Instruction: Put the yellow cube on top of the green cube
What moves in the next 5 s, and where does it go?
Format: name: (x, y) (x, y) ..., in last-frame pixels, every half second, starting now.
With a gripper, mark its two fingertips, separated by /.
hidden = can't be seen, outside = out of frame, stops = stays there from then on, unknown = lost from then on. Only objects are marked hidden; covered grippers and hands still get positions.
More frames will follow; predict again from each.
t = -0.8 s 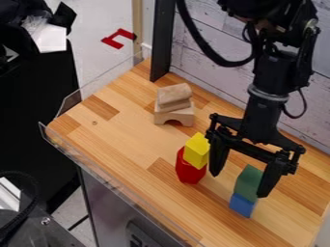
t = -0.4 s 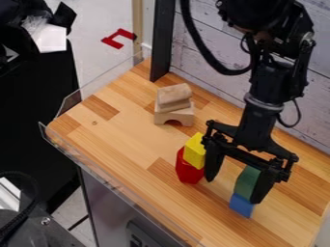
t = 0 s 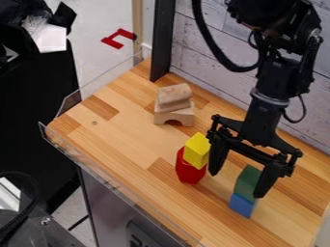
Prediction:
yellow cube: (199, 151) (199, 151) (199, 151) (199, 151) (199, 151) (200, 151) (203, 152) (203, 152) (207, 153) (234, 162) (261, 171)
black robot gripper: (213, 174)/(257, 197) (209, 153)/(256, 174) (182, 127)/(228, 146) (165, 126)/(207, 145) (166, 132)/(208, 150) (172, 144)/(213, 162) (180, 156)/(217, 174) (183, 162)/(211, 176) (187, 165)/(217, 177) (212, 173)/(244, 188) (237, 182)/(271, 200)

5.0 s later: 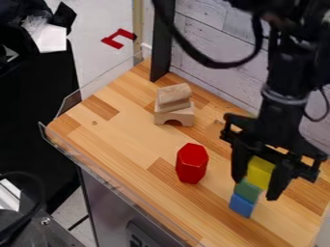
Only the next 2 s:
yellow cube: (261, 171) (260, 172) (258, 174) (255, 169) (253, 167)
black robot gripper: (237, 182)/(271, 200) (235, 183)/(268, 201) (234, 184)/(266, 202) (232, 178)/(263, 196) (230, 177)/(262, 193)

